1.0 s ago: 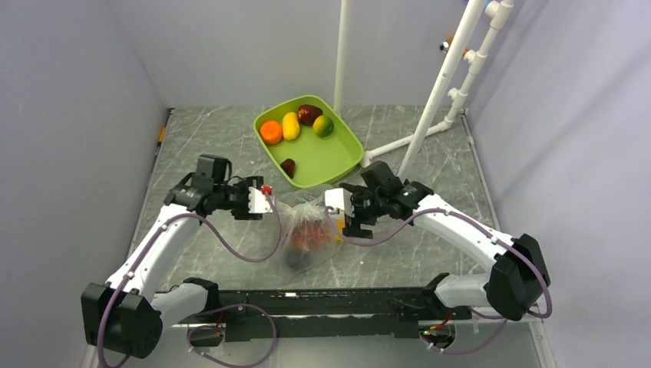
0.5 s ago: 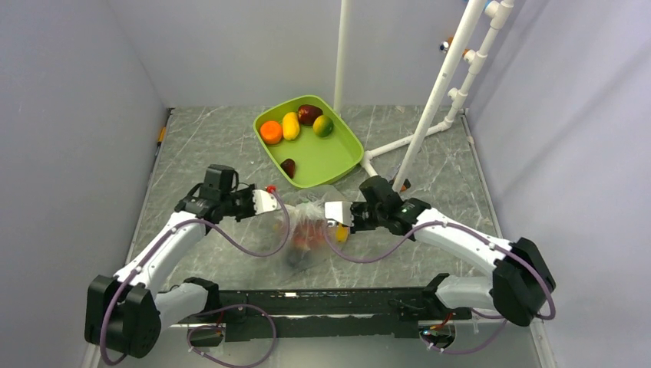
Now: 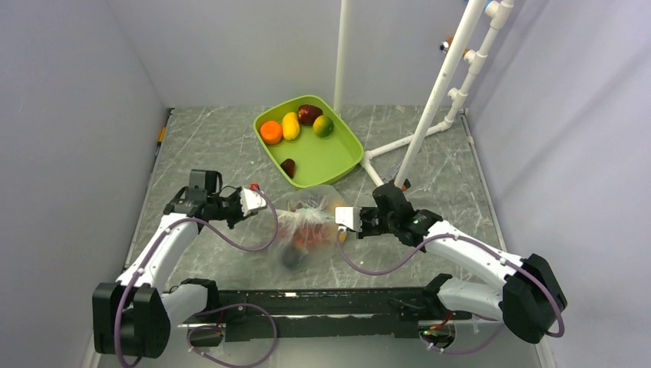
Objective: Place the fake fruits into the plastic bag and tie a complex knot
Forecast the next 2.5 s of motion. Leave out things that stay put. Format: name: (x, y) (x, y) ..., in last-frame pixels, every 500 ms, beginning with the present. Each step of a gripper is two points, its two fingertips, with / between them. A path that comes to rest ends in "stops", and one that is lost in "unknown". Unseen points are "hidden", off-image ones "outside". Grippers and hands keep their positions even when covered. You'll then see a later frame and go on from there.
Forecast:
robot's left gripper: (256, 212)/(256, 212) (251, 200)/(251, 200) (248, 204)/(248, 204) (248, 216)/(248, 217) (232, 175)/(246, 202) (208, 171)/(232, 177)
robot's right gripper: (357, 221)/(357, 220) (358, 208)/(358, 208) (364, 213)/(364, 212) (365, 225)/(366, 220) (366, 221)/(374, 189) (387, 198)/(412, 187)

